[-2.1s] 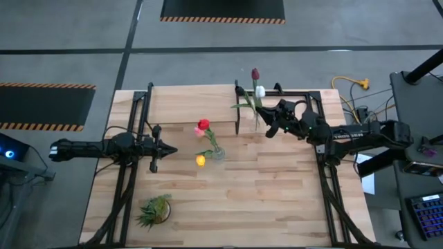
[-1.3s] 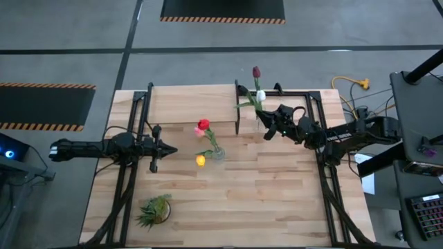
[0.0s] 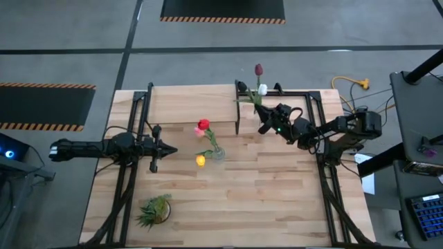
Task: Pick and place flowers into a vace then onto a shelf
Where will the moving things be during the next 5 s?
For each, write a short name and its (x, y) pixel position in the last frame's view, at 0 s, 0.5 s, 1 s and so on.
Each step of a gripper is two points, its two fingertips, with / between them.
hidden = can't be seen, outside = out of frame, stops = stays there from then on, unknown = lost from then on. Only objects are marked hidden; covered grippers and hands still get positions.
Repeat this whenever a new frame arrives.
white tulip: (260, 100) (260, 99) (260, 99) (262, 98) (264, 97) (266, 97) (272, 102) (273, 101) (270, 94) stops
burgundy tulip: (258, 86) (255, 90) (251, 94) (251, 95) (259, 86) stops
robot's right gripper: (255, 104)/(256, 104) (255, 105)/(255, 105) (257, 103)/(257, 103) (258, 101)/(258, 101) (260, 100)/(260, 100) (262, 99)/(262, 99) (264, 100)/(268, 98) (264, 101)/(270, 97) (257, 123)/(260, 116) (263, 143)/(263, 139) (267, 147)/(267, 145)

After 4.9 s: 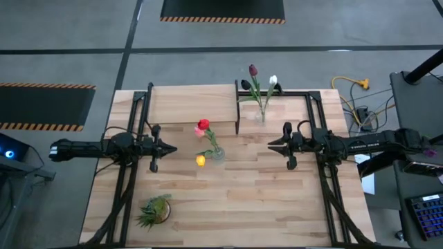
textured glass vase: (218, 155) (218, 155) (218, 155) (218, 155) (218, 155) (223, 156) (225, 157) (226, 157) stops
red tulip: (209, 135) (209, 135) (209, 135) (209, 135) (209, 135) (217, 134) (221, 133) (221, 133) (224, 134) (229, 135) (228, 132)
pink tulip: (206, 138) (206, 138) (206, 138) (206, 138) (206, 138) (214, 137) (217, 136) (217, 136) (220, 137) (225, 138) (224, 135)
yellow tulip: (206, 156) (206, 156) (206, 156) (206, 156) (206, 156) (208, 155) (209, 153) (209, 152) (212, 154) (218, 157) (219, 155)
robot's left gripper: (177, 150)/(177, 150) (176, 146)/(176, 147) (181, 139)/(181, 150) (197, 148)/(197, 158) (208, 149)/(208, 159) (219, 150)/(219, 160) (222, 151)/(222, 161) (222, 149)/(222, 163) (227, 150)/(227, 165) (234, 154)/(234, 168) (236, 155)/(236, 166)

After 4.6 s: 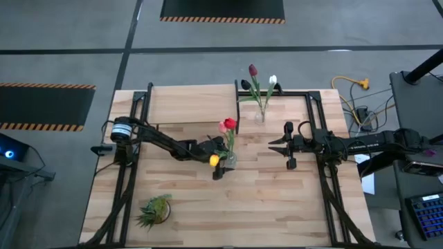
textured glass vase: (230, 160) (229, 157) (223, 149) (197, 124) (171, 105) stops
red tulip: (230, 136) (228, 132) (218, 122) (183, 98) (156, 84) (151, 79) (150, 79) (145, 76) (144, 79) stops
pink tulip: (226, 138) (224, 134) (214, 125) (182, 104) (159, 92) (155, 85) (154, 85) (148, 83) (149, 84) stops
yellow tulip: (219, 157) (219, 154) (213, 147) (191, 122) (178, 99) (178, 87) (179, 85) (174, 82) (176, 82) stops
robot's left gripper: (235, 154)/(235, 168) (236, 155)/(236, 166) (231, 148)/(231, 160) (198, 111)/(205, 122) (174, 96)/(184, 103) (163, 94)/(175, 99) (163, 96)/(174, 100) (161, 95)/(175, 101) (160, 98)/(174, 105) (152, 99)/(165, 107) (156, 108)/(165, 118)

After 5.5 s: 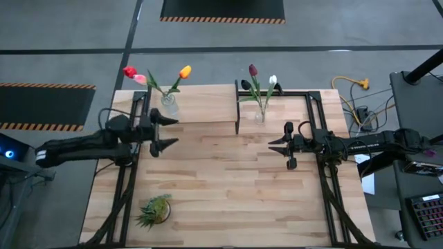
white tulip: (269, 93) (269, 93) (269, 93) (269, 93) (269, 93) (269, 93) (269, 93) (269, 84) (269, 76) (251, 78) (234, 77)
burgundy tulip: (257, 87) (257, 87) (257, 87) (257, 87) (257, 87) (257, 87) (257, 87) (259, 77) (262, 68) (239, 68) (214, 72)
black tulip: (252, 98) (252, 98) (252, 98) (252, 98) (252, 98) (252, 98) (252, 98) (260, 95) (269, 93) (251, 90) (234, 92)
smooth clear glass vase: (260, 117) (260, 117) (260, 117) (260, 117) (260, 117) (260, 117) (260, 117) (256, 108) (253, 98) (235, 98) (224, 99)
robot's left gripper: (178, 121)/(178, 137) (183, 133)/(182, 150) (182, 141)/(181, 150) (176, 143)/(176, 143) stops
robot's right gripper: (268, 147)/(268, 144) (268, 147)/(268, 144) (269, 134)/(270, 129) (264, 123)/(271, 114) (262, 116)/(271, 109) (256, 111)/(265, 104) (256, 109)/(262, 104) (258, 105)/(263, 102) (250, 93)/(254, 88) (232, 92)/(234, 86) (216, 96)/(219, 90)

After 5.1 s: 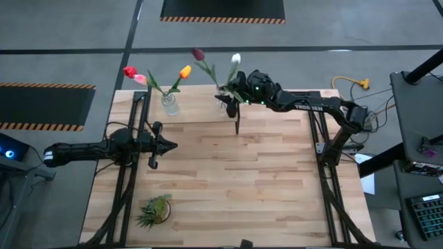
burgundy tulip: (209, 73) (209, 80) (209, 82) stops
robot's right gripper: (216, 95)/(218, 89) (216, 96)/(218, 90) (217, 98)/(219, 92) (218, 99)/(222, 89) (241, 115)/(243, 103) (261, 140)/(261, 129) (271, 147)/(270, 138) (272, 145)/(272, 140) (277, 145)/(277, 145) (280, 147)/(280, 147) (281, 147)/(281, 147)

